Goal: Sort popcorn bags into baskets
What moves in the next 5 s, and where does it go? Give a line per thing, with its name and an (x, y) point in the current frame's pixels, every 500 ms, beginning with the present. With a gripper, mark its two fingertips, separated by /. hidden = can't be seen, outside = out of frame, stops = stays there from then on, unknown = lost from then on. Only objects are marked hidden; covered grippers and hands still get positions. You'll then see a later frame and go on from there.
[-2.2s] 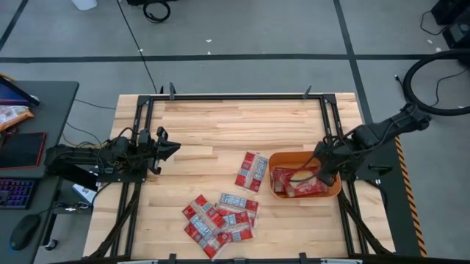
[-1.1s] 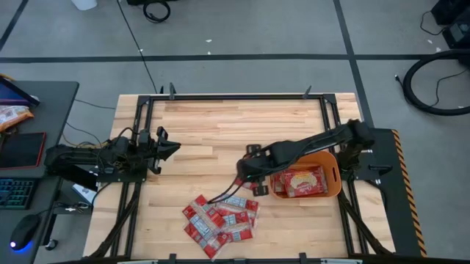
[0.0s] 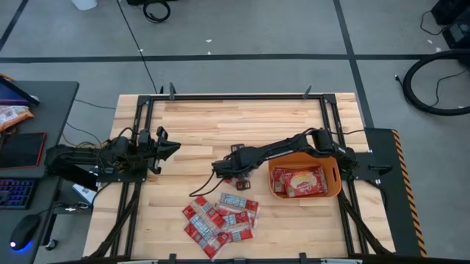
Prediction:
red popcorn bag: (241, 169) (239, 169) (239, 169) (239, 169) (239, 169) (241, 175) (242, 180) hidden hidden (292, 180) (296, 180)
robot's right gripper: (239, 170)/(238, 166) (233, 174)/(232, 169) (223, 186)/(221, 175) (229, 186)/(227, 173) (230, 183)/(229, 179) (227, 186)/(227, 185) (231, 186)/(231, 185) (241, 180)/(241, 180) (256, 170)/(256, 169) (275, 161)/(275, 161) (277, 167)/(277, 167)

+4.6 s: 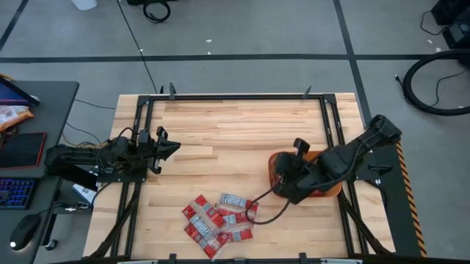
red popcorn bag: (292, 180) (297, 181) (301, 181) stops
red popcorn bag: (203, 216) (203, 216) (203, 216) (203, 216) (203, 216) (203, 216) (203, 216) (203, 216) (203, 216) (203, 214) (203, 205)
robot's left gripper: (181, 144)/(181, 146) (181, 144)/(181, 146) (181, 144)/(181, 146) (181, 144)/(181, 146) (181, 144)/(181, 146) (181, 144)/(181, 146) (183, 168)/(182, 170) (195, 200)/(194, 202) (210, 219)/(208, 230) (211, 230)/(210, 242) (218, 208)/(218, 218)
robot's right gripper: (275, 162)/(275, 162) (282, 169)/(282, 168) (295, 174)/(295, 173) (304, 173)/(304, 172) (282, 169)/(284, 164) (252, 182)/(252, 176) (242, 203)/(241, 198) (245, 215)/(243, 209) (245, 219)/(243, 213) (242, 211)/(241, 205) (241, 212)/(240, 206)

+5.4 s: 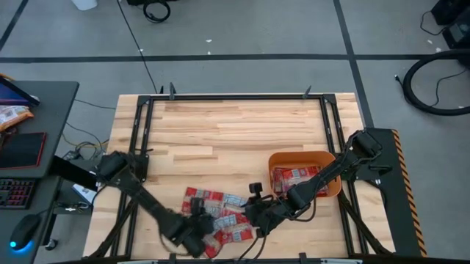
red popcorn bag: (203, 202) (203, 202) (203, 201) (203, 198) (208, 202) (214, 206) (219, 208) (225, 210) (258, 200) (292, 190) (299, 183)
robot's left gripper: (206, 215)/(205, 225) (188, 209)/(189, 218) (187, 202)/(187, 211) (187, 205)/(187, 206) (191, 208)/(191, 209) (201, 208)/(201, 208) (208, 209)/(208, 209) (208, 208)/(208, 215) stops
robot's right gripper: (242, 213)/(241, 207) (241, 213)/(241, 207) (241, 213)/(241, 207) (241, 214)/(240, 208) (235, 217)/(233, 211) (232, 218)/(230, 208) (233, 217)/(232, 209) (238, 212)/(237, 210) (275, 200)/(275, 197) (300, 188)/(300, 186) (313, 174)/(312, 172)

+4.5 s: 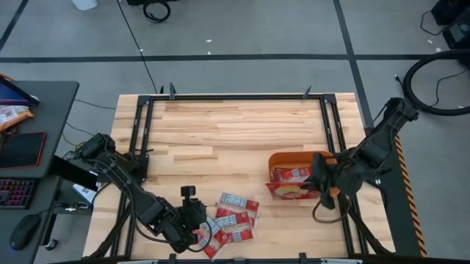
red popcorn bag: (292, 190) (299, 183) (305, 178) stops
red popcorn bag: (206, 237) (206, 237) (206, 237) (207, 236) (208, 232) (212, 217) (213, 203) (213, 203) (212, 202) (212, 201) (214, 204)
red popcorn bag: (237, 210) (237, 210) (237, 210) (237, 210) (238, 209) (243, 207) (248, 205) stops
robot's left gripper: (206, 208)/(206, 216) (206, 208)/(206, 216) (206, 207)/(206, 216) (206, 210)/(206, 219) (218, 227)/(216, 234) (226, 201)/(225, 207) (222, 197)/(220, 204) (211, 214)/(210, 221) (214, 214)/(212, 219) (213, 214)/(212, 216) (214, 215)/(214, 215)
robot's right gripper: (300, 188)/(300, 186) (313, 174)/(312, 172) (313, 173)/(314, 171) (315, 168)/(316, 165) (291, 179)/(290, 174) (273, 196)/(272, 191) (269, 195)/(269, 190) (262, 196)/(261, 191) (261, 198)/(261, 193) (260, 208)/(259, 202) (242, 215)/(241, 209)

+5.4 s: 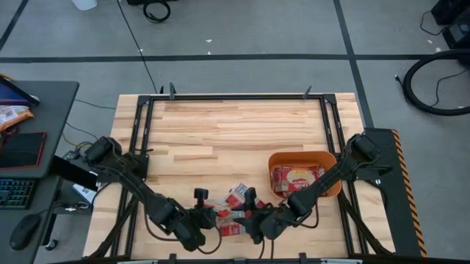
red popcorn bag: (223, 210) (231, 214) (234, 215) (246, 207) (269, 189) (296, 180) stops
robot's left gripper: (216, 214)/(216, 214) (221, 213)/(221, 213) (222, 213)/(221, 214) (213, 207)/(213, 213) (211, 206)/(211, 214) (211, 206)/(211, 214) (212, 205)/(212, 213) (213, 204)/(213, 212) (213, 204)/(213, 212) (214, 208)/(214, 215) (222, 216)/(222, 223)
robot's right gripper: (233, 219)/(231, 209) (232, 219)/(230, 210) (233, 214)/(233, 213) (250, 195)/(250, 195) (281, 180)/(281, 180) (307, 174)/(307, 174) (304, 184)/(304, 184) (289, 181)/(289, 181) (305, 177)/(306, 177) (319, 173)/(323, 168) (289, 180)/(291, 174)

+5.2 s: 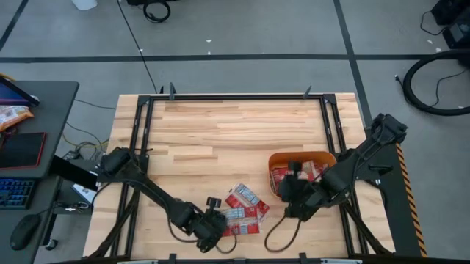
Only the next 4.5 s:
red popcorn bag: (238, 221) (238, 221) (238, 221) (238, 222) (238, 222) (236, 213) (238, 209) (240, 209) (255, 200) (270, 187)
robot's left gripper: (221, 223)/(219, 230) (217, 218)/(213, 222) (219, 212)/(215, 216) (217, 215)/(217, 215) (223, 210)/(223, 210) (231, 207)/(231, 207) (237, 205)/(237, 205) (239, 204)/(239, 204) (239, 204)/(239, 206) (226, 197)/(228, 205)
robot's right gripper: (276, 189)/(276, 182) (267, 201)/(267, 194) (262, 205)/(262, 198) (257, 215)/(256, 208) (254, 218)/(253, 211) (249, 214)/(249, 202) (244, 213)/(243, 201) (245, 215)/(242, 204) (247, 211)/(247, 209) (268, 193)/(268, 191)

